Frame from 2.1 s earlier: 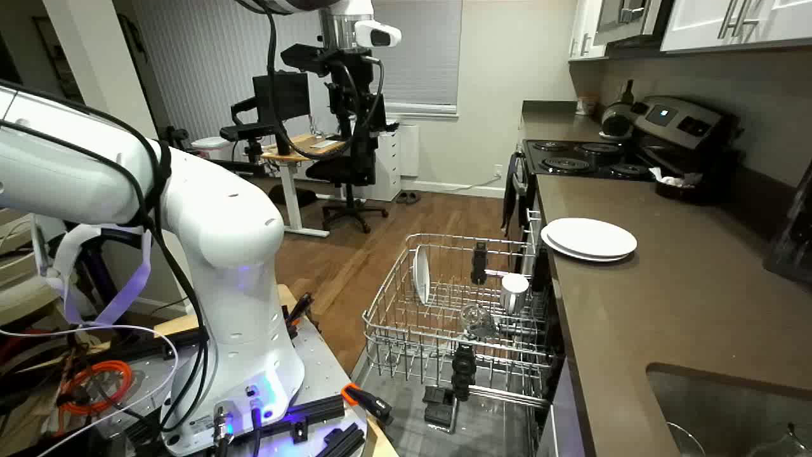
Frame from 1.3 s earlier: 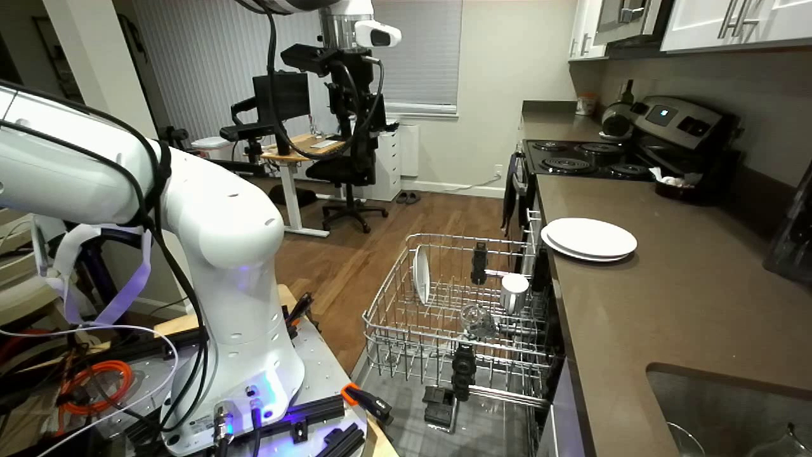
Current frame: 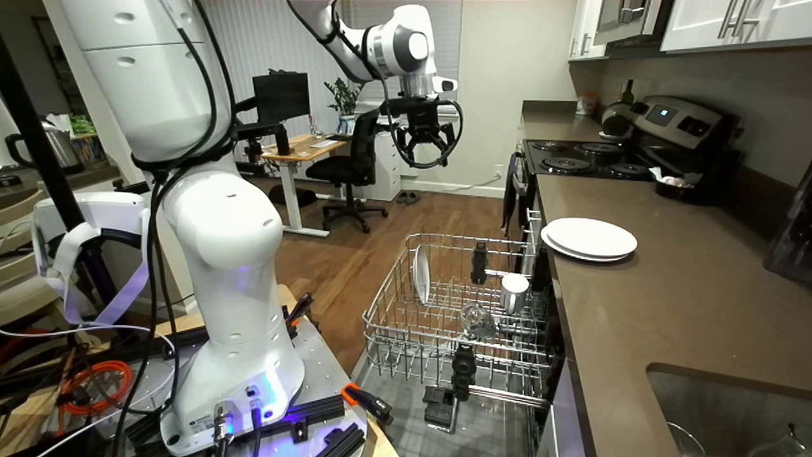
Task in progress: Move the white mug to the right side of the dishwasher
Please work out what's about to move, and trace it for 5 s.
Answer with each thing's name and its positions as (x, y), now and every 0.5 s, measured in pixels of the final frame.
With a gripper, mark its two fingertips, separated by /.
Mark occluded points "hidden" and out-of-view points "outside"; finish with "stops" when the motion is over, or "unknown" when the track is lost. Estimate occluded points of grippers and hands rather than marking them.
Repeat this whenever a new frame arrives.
gripper: (444, 166)/(414, 167) (451, 169)/(421, 168) (480, 179)/(451, 179) (501, 193)/(474, 188) (512, 215)/(486, 208) (512, 221)/(485, 215) (523, 245)/(496, 240) (526, 265)/(499, 258) (518, 277)/(492, 269) (513, 286)/(488, 277) (519, 286)/(493, 278)

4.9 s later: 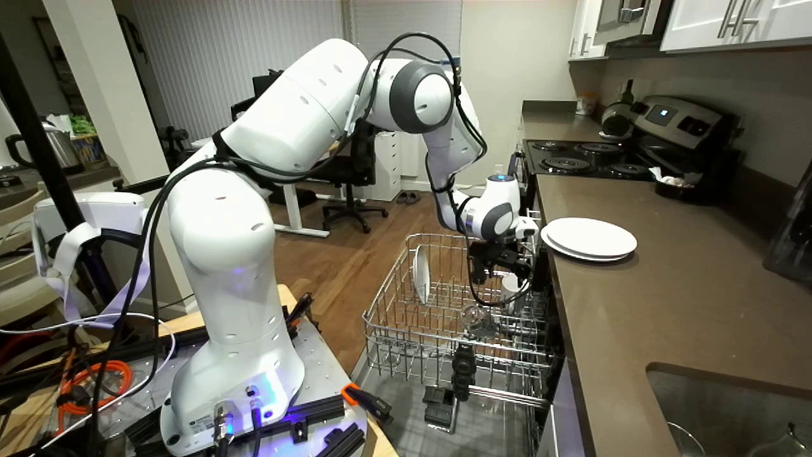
gripper: (519, 286)/(493, 278) (515, 288)/(488, 282) (524, 291)/(497, 286) (522, 297)/(502, 293) (528, 302)/(504, 298) (523, 304)/(508, 302) (517, 304)/(511, 304) (509, 298)/(503, 297) (506, 289)/(500, 289) (510, 278)/(504, 277) (511, 275)/(499, 273)

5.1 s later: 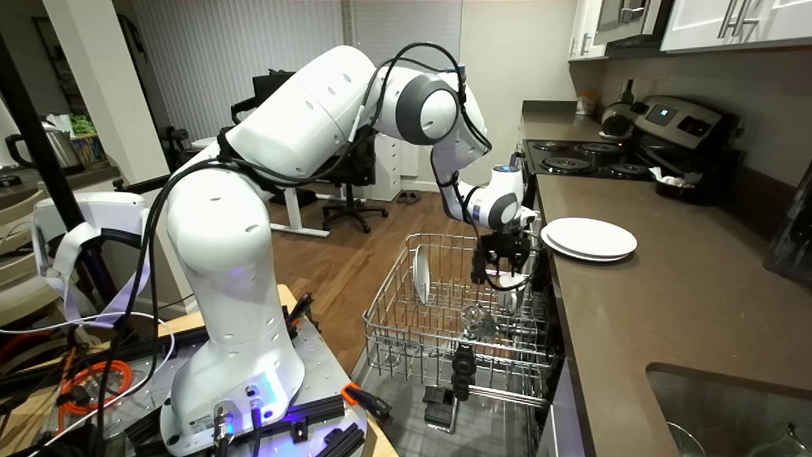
gripper: (512, 276)/(499, 274) (520, 283)/(494, 280) (520, 293)/(492, 289) (519, 297)/(491, 292) (518, 298)/(496, 294) (516, 298)/(497, 295) (512, 300)/(505, 299) (511, 298)/(506, 297) (510, 295)/(505, 294) (511, 285)/(506, 284) (509, 286)/(504, 285)

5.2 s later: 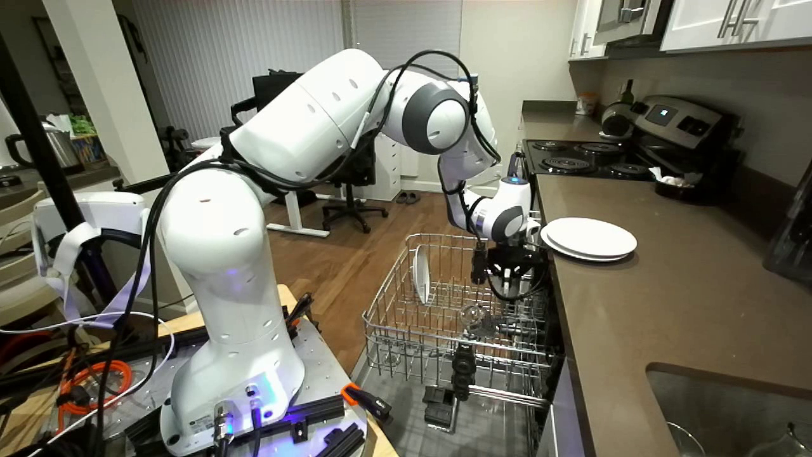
white mug: (509, 279) (509, 279) (509, 280) (508, 282) (507, 283) (505, 277) (502, 271) (501, 262) (500, 252) (501, 248) (491, 257)
gripper: (509, 286)/(503, 286) (509, 286)/(503, 286) (509, 287)/(503, 287) (508, 288)/(503, 287) (507, 289)/(502, 288) (504, 288)/(499, 287) (503, 280)/(498, 279) (503, 265)/(498, 264) (499, 259)/(493, 258) stops

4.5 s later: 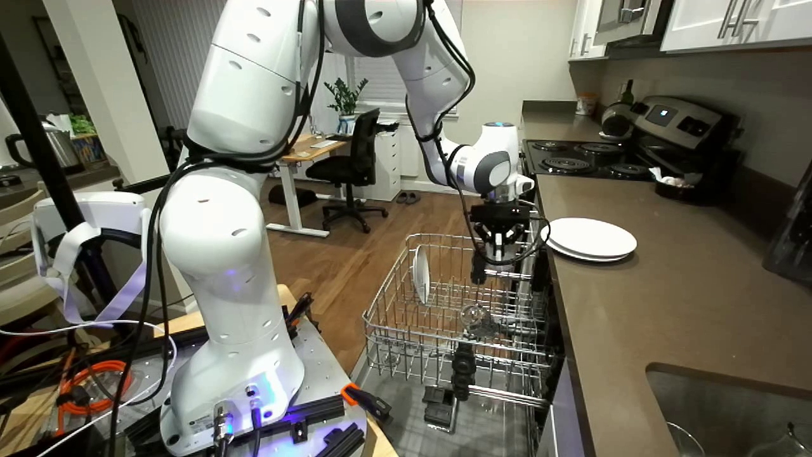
white mug: (501, 248) (492, 256) (482, 265) (464, 273) (445, 276) (433, 281) (425, 290) (422, 302) (422, 310) (423, 321) (426, 329)
gripper: (501, 255)/(495, 254) (500, 257)/(495, 257) (483, 268)/(478, 267) (467, 275)/(461, 275) (448, 277)/(442, 276) (436, 281)/(430, 280) (428, 292)/(422, 291) (422, 305)/(416, 303) (424, 313)/(418, 312) (424, 324)/(419, 322) (426, 333)/(421, 331)

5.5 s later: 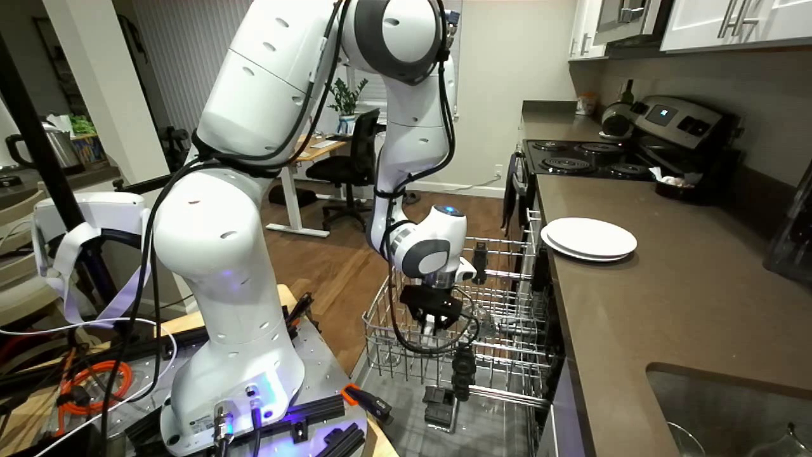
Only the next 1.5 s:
gripper: (433, 336)/(423, 333) (443, 335)/(418, 327) (438, 322)/(407, 312) (440, 306)/(406, 296)

